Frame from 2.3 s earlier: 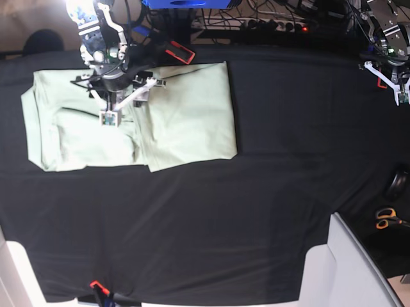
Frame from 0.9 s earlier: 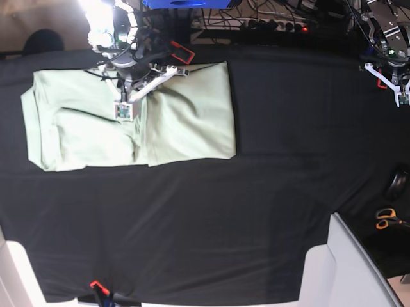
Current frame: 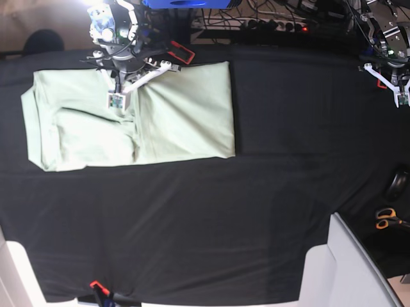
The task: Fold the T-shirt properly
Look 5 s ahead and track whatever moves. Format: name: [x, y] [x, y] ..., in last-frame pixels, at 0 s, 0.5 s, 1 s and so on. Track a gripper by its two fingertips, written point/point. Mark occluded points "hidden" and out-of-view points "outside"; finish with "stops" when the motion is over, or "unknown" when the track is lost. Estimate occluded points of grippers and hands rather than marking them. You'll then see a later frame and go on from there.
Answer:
robot's left gripper: [391, 77]/[391, 77] [391, 77]/[391, 77] [389, 73]/[389, 73] [389, 72]/[389, 72] [389, 72]/[389, 72] [389, 73]/[389, 73] [389, 73]/[389, 73] [346, 85]/[346, 85] [356, 95]/[333, 99] [355, 77]/[352, 76] [352, 77]/[351, 77]
robot's right gripper: [143, 82]/[142, 82] [150, 106]/[127, 102] [166, 143]/[144, 147] [156, 152]/[135, 156] [148, 156]/[145, 156] [137, 160]/[136, 160] [130, 158]/[130, 158] [42, 147]/[37, 145] [35, 136]/[7, 129] [29, 116]/[8, 102] [44, 116]/[20, 104]

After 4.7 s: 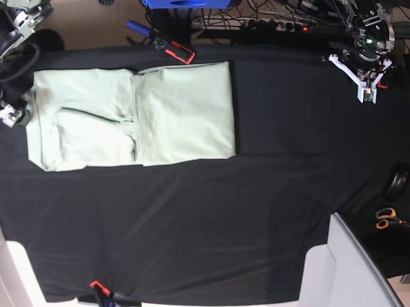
pale green T-shirt: [131, 116] [131, 116] [131, 116] [131, 116] [131, 116] [132, 116] [135, 116] [138, 116] [125, 117] [97, 120] [104, 121]
robot's right gripper: [32, 117]/[12, 103] [50, 110]/[23, 101] [61, 122]/[35, 113] [28, 151]/[13, 133] [17, 138]/[11, 116] [50, 130]/[40, 111] [65, 129]/[54, 114] [69, 109]/[69, 108] [59, 117]/[58, 116] [40, 134]/[39, 134] [73, 136]/[71, 136]

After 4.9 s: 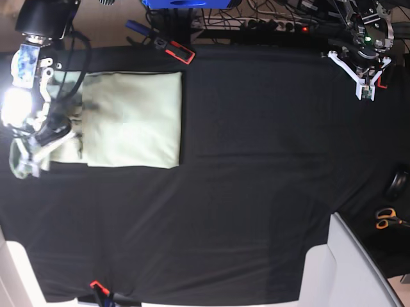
pale green T-shirt: [102, 120] [110, 122] [116, 122] [121, 121] [122, 121] [122, 122] [123, 121] stops
robot's left gripper: [350, 73]/[350, 73] [350, 74]/[349, 74] [350, 74]/[350, 74] [346, 68]/[346, 68] [346, 68]/[346, 68] [346, 68]/[346, 68] [346, 68]/[346, 68] [347, 68]/[347, 67] [347, 68]/[346, 68] [328, 77]/[327, 77] [271, 97]/[271, 97]
robot's right gripper: [71, 133]/[69, 133] [89, 135]/[87, 136] [110, 126]/[108, 126] [131, 113]/[129, 114] [136, 118]/[134, 118] [142, 123]/[140, 123] [141, 118]/[139, 118] [171, 109]/[145, 114] [175, 133]/[140, 138] [138, 121]/[104, 122] [115, 115]/[83, 112]

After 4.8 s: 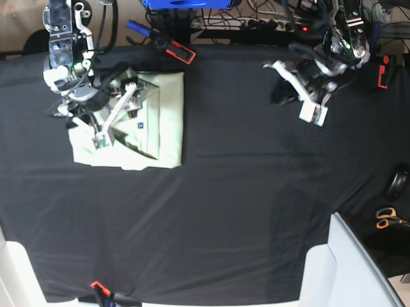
robot's left gripper: [279, 96]/[278, 96] [232, 99]/[225, 96] [344, 91]/[344, 91] [372, 68]/[372, 69] [371, 70]/[370, 70] [368, 67]/[368, 67] [367, 65]/[367, 65] [367, 65]/[367, 65] [367, 65]/[366, 65] [367, 65]/[366, 65] [329, 94]/[321, 93]
robot's right gripper: [113, 123]/[81, 120] [113, 114]/[81, 112] [164, 122]/[130, 126] [162, 127]/[130, 129] [143, 131]/[111, 129] [150, 127]/[118, 126] [138, 149]/[111, 135] [159, 147]/[123, 146] [146, 147]/[115, 137] [136, 151]/[108, 137] [109, 158]/[82, 141]

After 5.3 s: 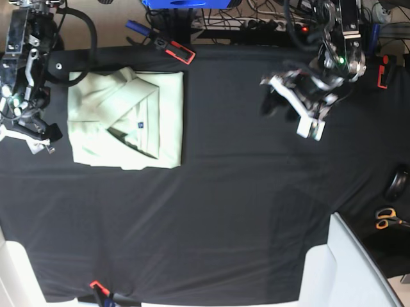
pale green T-shirt: [126, 120] [126, 120] [125, 120] [125, 119] [130, 117] [155, 122] [199, 138] [205, 144] [195, 143] [181, 141] [180, 151]
robot's left gripper: [286, 113]/[265, 107] [231, 118]/[199, 110] [199, 123]/[171, 120] [170, 122]/[144, 113] [156, 100]/[153, 99] [202, 115]/[199, 113] [243, 146]/[241, 143] [235, 164]/[235, 160] [178, 167]/[178, 163] [192, 171]/[191, 168] [207, 222]/[203, 189]
robot's right gripper: [69, 154]/[45, 136] [47, 149]/[24, 131] [46, 146]/[22, 129] [46, 146]/[22, 129] [46, 146]/[22, 129] [29, 138]/[8, 119] stops

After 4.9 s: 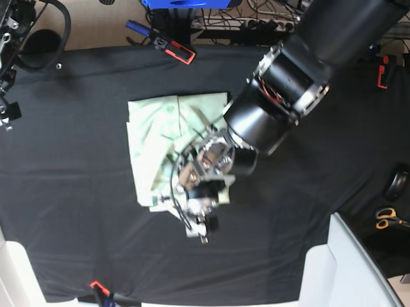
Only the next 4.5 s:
robot's left gripper: [205, 212]/[202, 183] [207, 229]/[202, 195] [211, 228]/[207, 195] [221, 224]/[216, 191] [229, 242]/[218, 213] [266, 151]/[266, 151] [248, 71]/[247, 71] [244, 51]/[244, 51] outside outside
robot's right gripper: [30, 135]/[9, 116] [30, 138]/[9, 119] [30, 138]/[9, 119] [30, 138]/[9, 119] [31, 137]/[10, 118] [31, 136]/[10, 117] [43, 132]/[18, 118] [54, 100]/[27, 98] [56, 24]/[34, 18] outside

